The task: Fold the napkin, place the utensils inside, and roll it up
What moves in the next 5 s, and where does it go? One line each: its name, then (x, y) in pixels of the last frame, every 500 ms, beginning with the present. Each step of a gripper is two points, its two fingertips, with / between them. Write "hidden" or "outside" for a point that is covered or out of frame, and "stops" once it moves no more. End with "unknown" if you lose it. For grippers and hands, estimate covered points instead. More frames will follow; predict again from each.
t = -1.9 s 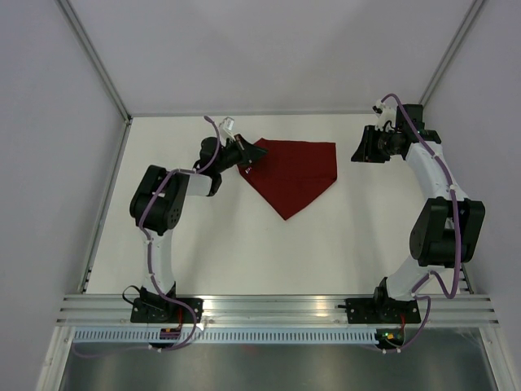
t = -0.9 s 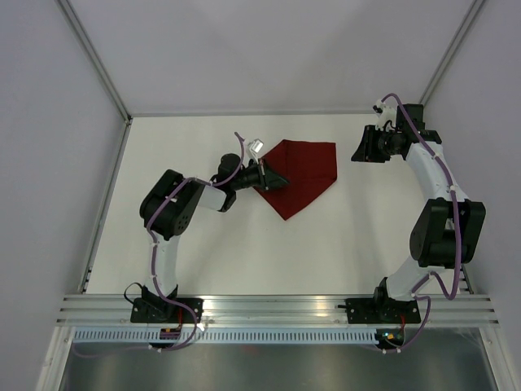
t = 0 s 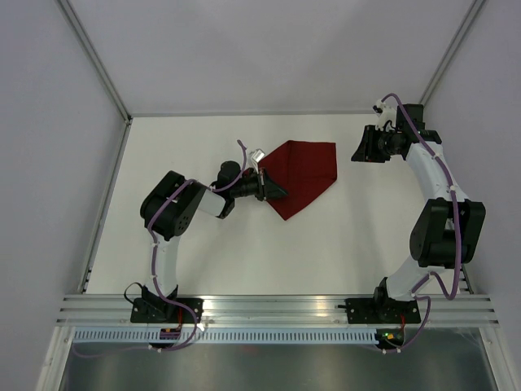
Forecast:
robot's left gripper: (288, 193)/(288, 193) (289, 196)/(289, 196) (288, 196)/(289, 196) (286, 199)/(288, 200) (287, 197)/(288, 198) (285, 201)/(289, 202) (282, 177)/(288, 181) (206, 108)/(223, 101) (197, 102)/(216, 94) (200, 104)/(219, 97) (200, 104)/(219, 97)
robot's right gripper: (353, 158)/(358, 159) (353, 158)/(358, 159) (353, 158)/(358, 159) (353, 158)/(358, 159) (352, 158)/(358, 159) (352, 158)/(358, 159) (344, 160)/(350, 159) (270, 185)/(276, 181) (261, 196)/(270, 187) stops

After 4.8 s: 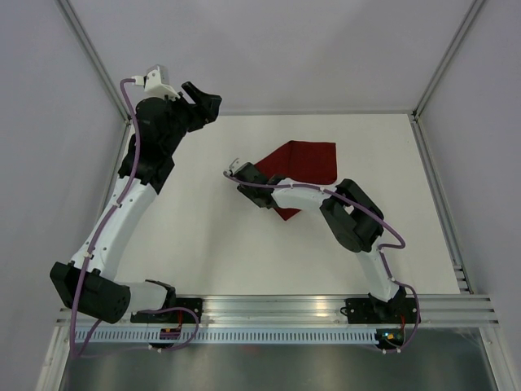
dark red napkin: (295, 174) (295, 174) (295, 173) (299, 179) (305, 189) (310, 189) (314, 190) (304, 193) stops
robot's left gripper: (200, 104)/(219, 97) (201, 106)/(219, 99) (201, 116)/(219, 109) (205, 134)/(225, 133) (215, 136)/(237, 145) (222, 122)/(244, 136) (219, 118)/(241, 132) (213, 116)/(236, 131) (217, 116)/(241, 131) (235, 133)/(253, 145) (270, 173)/(278, 180)
robot's right gripper: (261, 195)/(268, 188) (265, 191)/(268, 188) (268, 188)/(268, 188) (275, 197)/(275, 197) (284, 209)/(284, 209) (296, 211)/(296, 211) (290, 213)/(290, 213) (277, 220)/(277, 220) (287, 219)/(290, 204) (304, 210)/(313, 197) (330, 203)/(332, 201)

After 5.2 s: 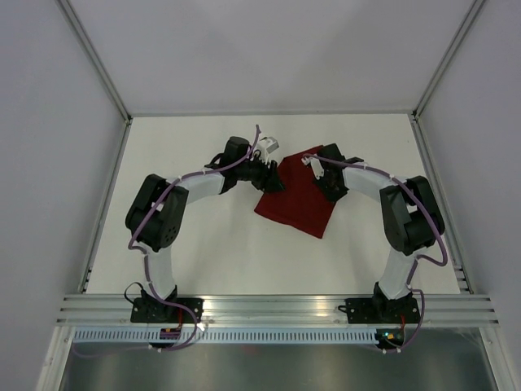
dark red napkin: (300, 192) (293, 185) (291, 184) stops
robot's left gripper: (277, 182)/(284, 188) (270, 188)/(279, 192) (266, 169)/(278, 174) (237, 133)/(255, 135) (234, 134)/(252, 136) (233, 135)/(252, 137) (234, 136)/(252, 138) (234, 136)/(252, 138) (234, 136)/(251, 138) (228, 143)/(245, 146) (226, 158)/(245, 168)
robot's right gripper: (332, 202)/(334, 200) (325, 184)/(327, 183) (322, 187)/(330, 180) (312, 217)/(316, 201) (301, 221)/(303, 204) (295, 229)/(295, 213) (294, 222)/(296, 209) (294, 223)/(296, 211) (295, 220)/(295, 220) (293, 221)/(293, 221) (292, 217)/(292, 217)

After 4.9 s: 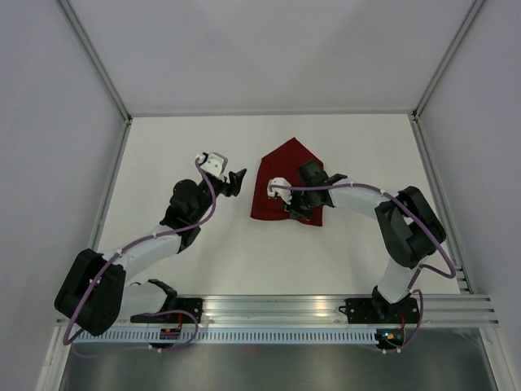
dark red napkin: (289, 186) (290, 186) (292, 187) (292, 187) (293, 187) (295, 187) (295, 187) (297, 188) (298, 190) stops
robot's left gripper: (227, 158)/(245, 167) (242, 167)/(259, 185) (273, 202)/(282, 222) (291, 214)/(293, 234) (291, 213)/(291, 225) (292, 209)/(292, 219) (292, 215)/(292, 215) (294, 219)/(294, 219) (297, 225)/(297, 225) stops
robot's right gripper: (292, 217)/(292, 217) (294, 217)/(294, 217) (296, 219)/(296, 219) (296, 220)/(296, 220) (299, 219)/(299, 219) (300, 219)/(300, 219) (301, 218)/(301, 218) (300, 215)/(303, 208) (322, 189)/(329, 182) (337, 188)/(345, 180) (310, 226)/(314, 211)

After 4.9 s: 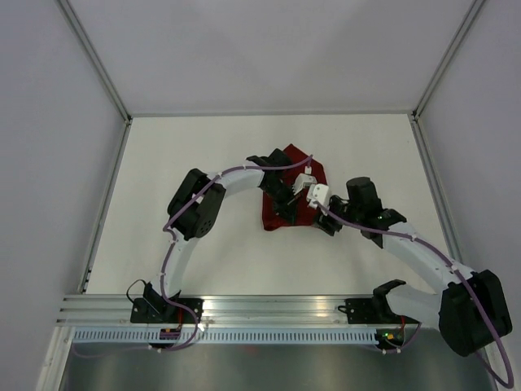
dark red napkin: (296, 192) (294, 196) (294, 196) (294, 196) (293, 196) (293, 197) (295, 201) (296, 204) stops
robot's left gripper: (295, 225)/(295, 225) (293, 229)/(293, 229) (292, 230)/(292, 230) (292, 226)/(293, 228) (286, 205)/(289, 208) (263, 163)/(269, 167) (278, 177)/(284, 186) (294, 218)/(296, 229) (293, 228)/(293, 239) (298, 228)/(298, 237) (300, 233)/(300, 233)
robot's right gripper: (312, 223)/(317, 209) (300, 234)/(302, 219) (296, 232)/(297, 224) (296, 226)/(296, 226) (297, 224)/(297, 224) (297, 224)/(297, 224) (298, 228)/(298, 228) (299, 231)/(299, 231) stops

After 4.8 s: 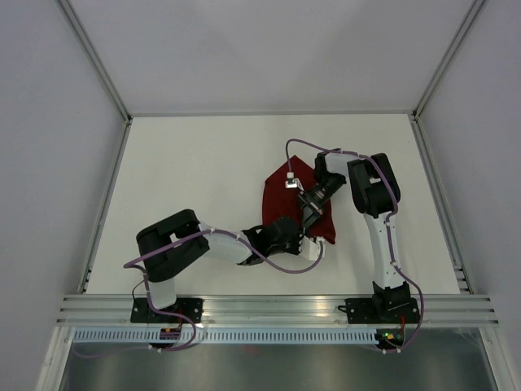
dark red napkin: (298, 204) (299, 204) (300, 204) (301, 204) (297, 206) (293, 208) (289, 209) (285, 208) stops
robot's left gripper: (300, 232)/(300, 234) (301, 233)/(301, 233) (303, 233)/(303, 233) (301, 231)/(301, 231) (300, 234)/(300, 234) (298, 238)/(298, 238) (296, 240)/(296, 240) (292, 236)/(293, 237) (281, 203)/(284, 206) (233, 159)/(238, 160) (256, 177)/(263, 185)
robot's right gripper: (302, 232)/(302, 232) (303, 230)/(304, 230) (316, 196)/(321, 192) (335, 196)/(341, 188) (310, 233)/(313, 219) (301, 244)/(302, 229) (299, 243)/(299, 238) (295, 241)/(295, 237) (292, 238)/(292, 234) (290, 237)/(290, 234) (288, 239)/(288, 237)

